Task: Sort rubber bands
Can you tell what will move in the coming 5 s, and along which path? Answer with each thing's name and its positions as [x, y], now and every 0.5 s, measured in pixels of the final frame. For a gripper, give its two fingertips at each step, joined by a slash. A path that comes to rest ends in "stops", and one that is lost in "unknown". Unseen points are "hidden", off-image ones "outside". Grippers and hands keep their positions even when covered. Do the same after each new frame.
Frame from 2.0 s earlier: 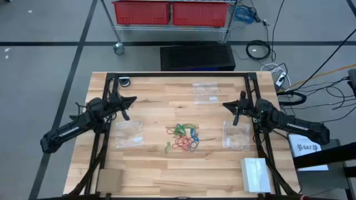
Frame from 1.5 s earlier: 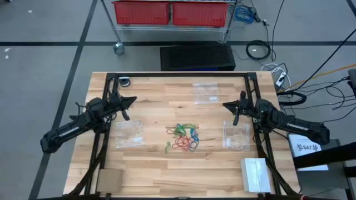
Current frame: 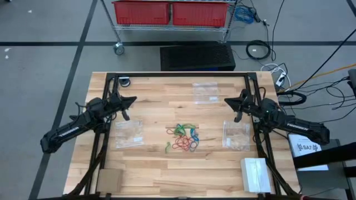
clear plastic zip bag: [206, 93] [206, 93] [206, 93] [206, 93] [206, 93] [207, 93] [191, 108] [185, 112] [184, 114] stops
robot's left gripper: [138, 99]/[138, 99] [138, 99]/[138, 99] [138, 99]/[138, 99] [138, 98]/[138, 98] [137, 97]/[137, 97] [138, 101]/[138, 101] [141, 109]/[141, 111] [153, 111]/[153, 116] [171, 113]/[171, 117] [176, 112]/[176, 116] [176, 113]/[176, 113]
robot's right gripper: [224, 99]/[224, 99] [219, 103]/[219, 103] [210, 105]/[210, 104] [201, 105]/[202, 101] [201, 103]/[202, 100] [200, 105]/[200, 105] [189, 110]/[189, 110] [183, 111]/[183, 111] stops

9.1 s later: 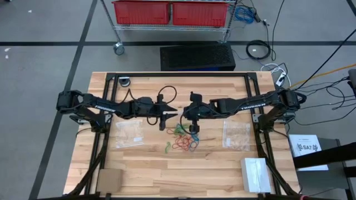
robot's right gripper: [184, 113]/[184, 113] [184, 113]/[184, 112] [180, 115]/[180, 110] [180, 112]/[180, 111] [185, 114]/[185, 114] [196, 115]/[196, 115] [202, 114]/[202, 113] [195, 118]/[196, 113] [188, 113]/[188, 113] [188, 111]/[188, 111] [189, 110]/[189, 110]

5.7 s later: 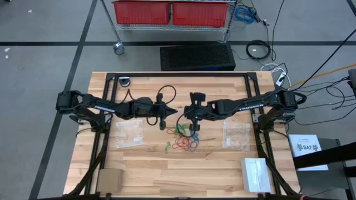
robot's left gripper: [177, 111]/[177, 111] [177, 111]/[177, 111] [177, 114]/[177, 114] [177, 115]/[177, 115] [177, 114]/[177, 114] [177, 114]/[177, 114] [177, 114]/[177, 114] [178, 115]/[178, 115] [177, 115]/[177, 115] [175, 111]/[175, 111] [168, 102]/[168, 102]
robot's right gripper: [188, 110]/[188, 110] [184, 115]/[184, 115] [183, 114]/[183, 114] [182, 114]/[183, 109] [180, 115]/[180, 115] [177, 115]/[177, 113] [179, 120]/[179, 116] [175, 119]/[175, 118] [179, 120]/[179, 113] [187, 118]/[188, 109] [191, 126]/[192, 118]

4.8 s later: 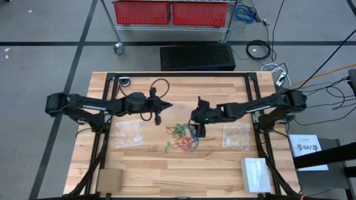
green rubber band: [189, 126] [189, 126] [188, 126] [187, 121] [183, 110] [182, 105] [180, 107] [179, 109] [178, 108] [177, 108] [179, 111]
robot's right gripper: [190, 124]/[191, 116] [191, 128]/[192, 121] [189, 125]/[190, 124] [188, 120]/[188, 120] [185, 105]/[185, 105] [184, 102]/[184, 102] [180, 105]/[180, 105] [179, 108]/[179, 108] [179, 110]/[179, 110] [177, 107]/[177, 107] [176, 112]/[177, 106]

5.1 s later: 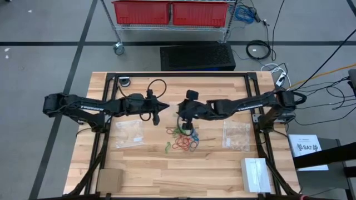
green rubber band: [180, 112] [181, 111] [182, 110] [182, 112] [181, 115] [176, 113] [172, 109] stops
robot's right gripper: [177, 112]/[178, 105] [193, 116]/[194, 109] [191, 117]/[192, 111] [189, 113]/[189, 112] [187, 109]/[187, 109] [193, 115]/[194, 111] [183, 132]/[184, 126] [176, 133]/[176, 128] [175, 133]/[175, 128] stops

